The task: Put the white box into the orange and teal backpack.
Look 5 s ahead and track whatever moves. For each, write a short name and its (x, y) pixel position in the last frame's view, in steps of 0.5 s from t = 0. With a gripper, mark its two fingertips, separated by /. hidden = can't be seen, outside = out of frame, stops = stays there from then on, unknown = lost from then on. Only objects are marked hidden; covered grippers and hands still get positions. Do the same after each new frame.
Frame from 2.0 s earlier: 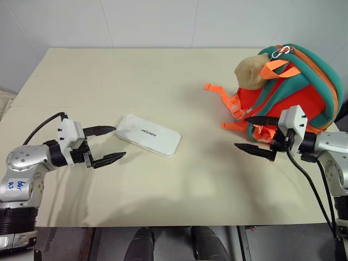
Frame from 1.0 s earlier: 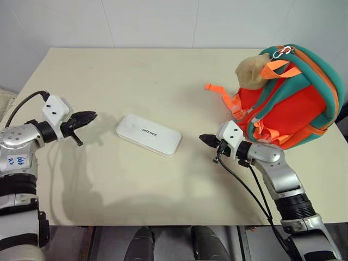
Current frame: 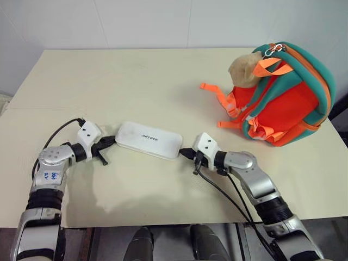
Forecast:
white box: (149, 140) (159, 161) (157, 166) (157, 170) (157, 170) (157, 170) (159, 170) (160, 170) (159, 169) (158, 174) (156, 172)
left gripper: (116, 136)/(117, 139) (125, 161)/(126, 165) (124, 171)/(125, 174) (114, 169)/(116, 172) (110, 166)/(117, 172) (115, 166)/(123, 173) (121, 168)/(129, 172) (127, 169)/(135, 171) (130, 166)/(139, 165) (126, 172)/(133, 172) (124, 172)/(129, 171)
right gripper: (179, 150)/(179, 152) (195, 167)/(194, 169) (194, 162)/(193, 164) (193, 161)/(193, 165) (199, 155)/(198, 170) (200, 155)/(198, 178) (198, 160)/(197, 184) (196, 166)/(195, 190) (195, 166)/(193, 190) (194, 165)/(193, 190) (216, 152)/(208, 175)

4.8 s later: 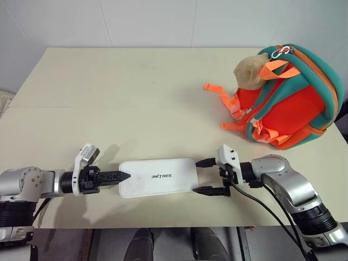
white box: (159, 177) (151, 165) (151, 159) (149, 158) (132, 147) (116, 136) (110, 117) (119, 98) (126, 102) stops
orange and teal backpack: (290, 97) (290, 97) (290, 95) (285, 92) (256, 97) (225, 114) (217, 129) (215, 128) stops
tan plush zipper charm: (251, 72) (251, 72) (252, 69) (246, 64) (214, 77) (191, 109) (197, 135) (191, 134) (191, 135) (191, 136) (194, 137)
left gripper: (126, 176)/(131, 176) (120, 166)/(125, 165) (120, 161)/(125, 160) (119, 161)/(123, 160) (103, 153)/(107, 151) (88, 144)/(92, 142) (77, 132)/(81, 129) (77, 118)/(81, 115) (85, 119)/(94, 126) (81, 115)/(91, 124) (77, 115)/(88, 125)
right gripper: (195, 165)/(192, 190) (248, 133)/(233, 154) (257, 106)/(245, 114) (248, 92)/(242, 93) (225, 105)/(220, 108) (210, 134)/(207, 141) (219, 153)/(216, 161) (212, 152)/(208, 159) stops

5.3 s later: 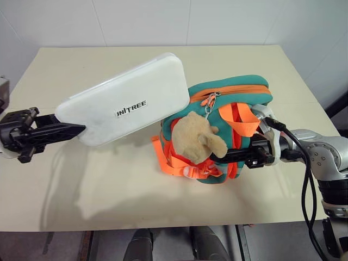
white box: (126, 101) (136, 99) (137, 101) (148, 108) hidden hidden hidden hidden hidden hidden hidden
tan plush zipper charm: (196, 138) (195, 138) (195, 135) (194, 134) (192, 135) (192, 136) (192, 136) (188, 137) (187, 137) (183, 133) (152, 113)
left gripper: (75, 116)/(86, 127) (93, 111)/(101, 125) (98, 104)/(104, 117) (118, 101)/(121, 115) (161, 102)/(159, 117) (191, 100)/(185, 117) (169, 85)/(163, 115) (166, 92)/(153, 128) (184, 119)/(167, 157) (191, 114)/(178, 149) (155, 97)/(150, 120)
right gripper: (212, 151)/(208, 158) (212, 154)/(207, 160) (210, 154)/(206, 161) (209, 155)/(205, 161) (206, 156)/(202, 162) (204, 157)/(199, 163) (203, 155)/(198, 161) (203, 155)/(198, 161) (202, 154)/(197, 160) stops

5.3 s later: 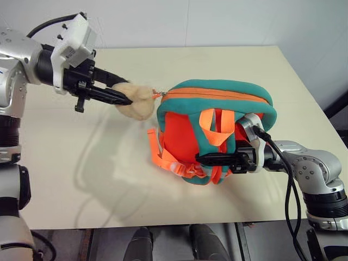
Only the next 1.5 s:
tan plush zipper charm: (134, 101) (137, 112) (144, 122) (156, 120)
left gripper: (133, 86)/(133, 102) (135, 103)/(135, 122) (141, 119)/(140, 143) (142, 131)/(141, 159)
right gripper: (200, 153)/(195, 159) (209, 144)/(202, 156) (222, 132)/(211, 152) (238, 134)/(227, 159)

